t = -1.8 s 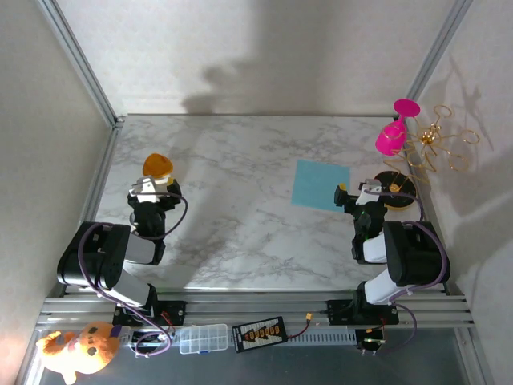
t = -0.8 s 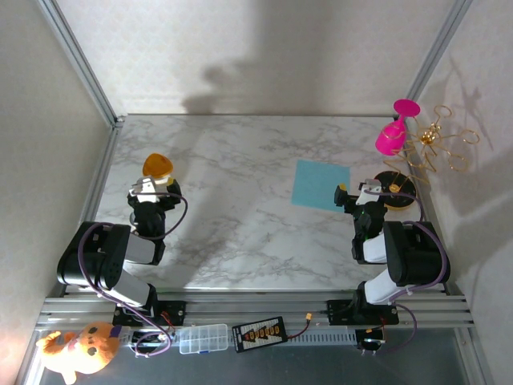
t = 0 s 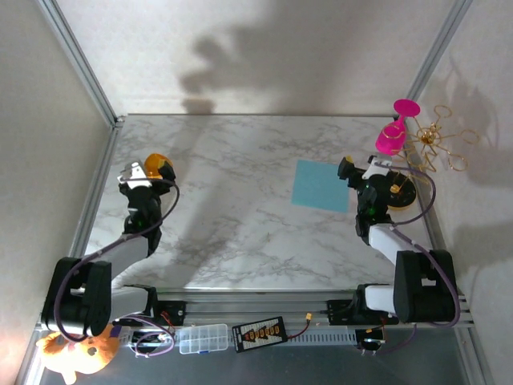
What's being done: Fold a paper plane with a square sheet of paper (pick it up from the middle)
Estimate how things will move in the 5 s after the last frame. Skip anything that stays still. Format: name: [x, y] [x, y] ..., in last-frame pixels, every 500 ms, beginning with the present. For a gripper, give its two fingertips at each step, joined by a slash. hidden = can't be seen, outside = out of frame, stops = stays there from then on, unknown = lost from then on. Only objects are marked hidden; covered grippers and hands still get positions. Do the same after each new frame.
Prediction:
light blue square paper sheet: [321, 185] [321, 185] [295, 195] [269, 204] [253, 212] [251, 213] [251, 213] [251, 213] [251, 213] [259, 206] [261, 205]
robot's left gripper: [133, 173]/[160, 162] [173, 171]/[196, 160] [193, 172]/[215, 163] [196, 173]/[218, 164] [195, 179]/[218, 168] [233, 202]/[255, 200] [238, 210]/[260, 209] [237, 210]/[259, 210] [240, 209]/[256, 208] [253, 197]/[260, 196] [254, 201]/[259, 199]
robot's right gripper: [349, 158]/[376, 165] [320, 172]/[341, 182] [311, 177]/[329, 188] [266, 190]/[285, 201] [254, 184]/[271, 200] [297, 181]/[318, 195] [302, 181]/[323, 196] [302, 182]/[323, 197] [301, 183]/[323, 198] [295, 181]/[316, 194] [282, 192]/[291, 196]

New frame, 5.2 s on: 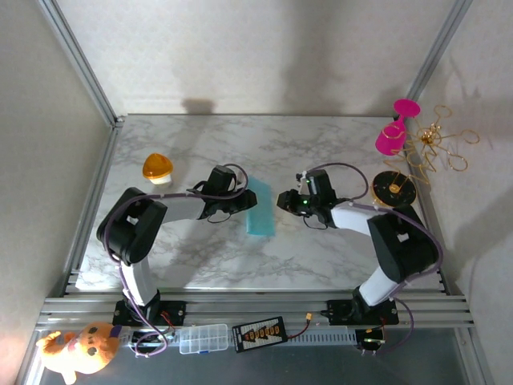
light blue square paper sheet: [260, 207] [257, 211] [256, 211] [254, 212] [252, 212] [249, 212] [248, 213] [249, 213] [248, 212] [245, 211] [242, 209]
robot's left gripper: [251, 203]/[256, 201] [247, 207]/[252, 206] [230, 208]/[248, 203] [233, 211]/[250, 206] [232, 212]/[242, 208] [231, 212]/[238, 210] [232, 212]/[238, 211] [232, 212]/[239, 211] [232, 211]/[239, 211] [232, 211]/[239, 211] [215, 209]/[226, 205]
robot's right gripper: [277, 202]/[280, 204] [265, 211]/[267, 212] [264, 210]/[266, 211] [262, 209]/[266, 211] [268, 197]/[275, 200] [271, 200]/[277, 203] [266, 201]/[272, 204] [258, 202]/[264, 204] [257, 208]/[263, 210] [257, 210]/[260, 211] [255, 205]/[255, 205]

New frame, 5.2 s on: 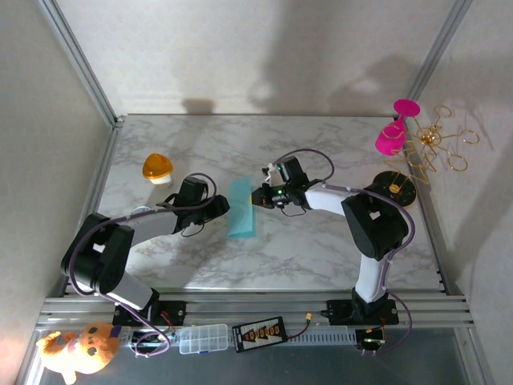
light blue square paper sheet: [241, 209] [238, 207] [242, 202] [249, 200] stops
robot's left gripper: [213, 212]/[226, 206] [213, 213]/[224, 205] [221, 214]/[227, 210] [218, 213]/[225, 209] [221, 211]/[232, 205] [233, 205]/[245, 198] [236, 204]/[245, 200] stops
robot's right gripper: [250, 202]/[250, 202] [246, 204]/[246, 204] [242, 190]/[243, 190] [241, 194]/[242, 194] [253, 197]/[253, 197] [257, 199]/[258, 199] [260, 199]/[260, 199] [265, 187]/[274, 190] [271, 185]/[279, 188] [269, 187]/[277, 190] [262, 196]/[266, 197]

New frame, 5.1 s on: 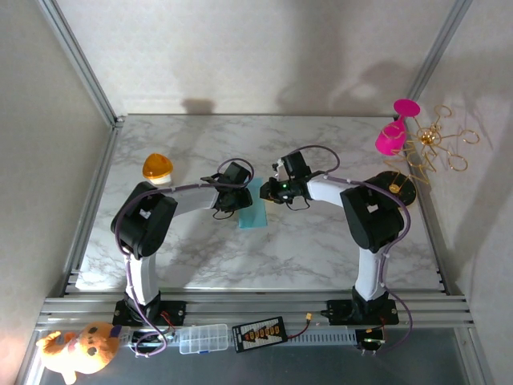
robot's left gripper: [235, 207]/[247, 203] [235, 207]/[246, 203] [235, 207]/[247, 203] [230, 196]/[241, 191] [254, 199]/[257, 198] [251, 202]/[253, 202] [236, 202]/[239, 201] [245, 206]/[247, 204] [243, 213]/[245, 212] [235, 213]/[237, 212] [245, 211]/[247, 210]

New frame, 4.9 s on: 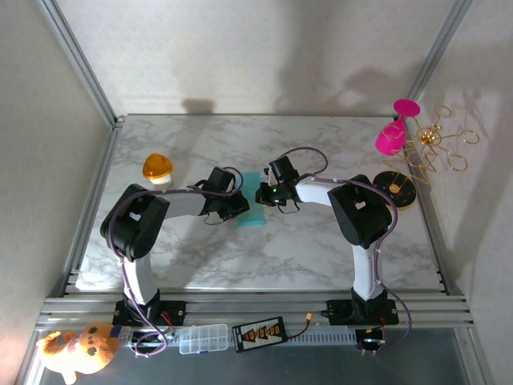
robot's left gripper: [246, 210]/[248, 209] [242, 222]/[243, 222] [241, 215]/[243, 214] [241, 207]/[243, 207] [231, 216]/[232, 215] [244, 192]/[246, 192] [238, 194]/[240, 193] [232, 185]/[234, 184] [245, 186]/[246, 185] [232, 181]/[234, 180] [240, 179]/[241, 178]

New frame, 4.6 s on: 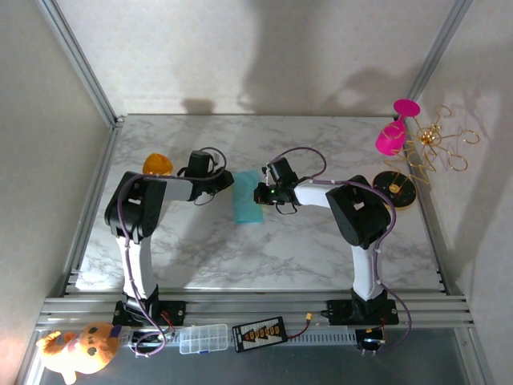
light blue square paper sheet: [248, 197] [248, 198] [248, 198] [248, 197] [253, 199] [255, 200] stops
robot's left gripper: [231, 181]/[233, 180] [242, 177]/[243, 176] [239, 175]/[241, 174] [221, 168]/[223, 166] [241, 178]/[243, 177] [244, 180]/[247, 179] [231, 171]/[234, 170] [243, 179]/[245, 178] [245, 183]/[245, 183] stops
robot's right gripper: [259, 203]/[259, 203] [259, 203]/[259, 203] [259, 203]/[259, 203] [259, 202]/[259, 202] [266, 202]/[266, 202] [266, 203]/[267, 203] [267, 203]/[267, 203] [267, 203]/[267, 203] [266, 201]/[269, 201] [247, 209]/[248, 209] [245, 212]/[245, 212]

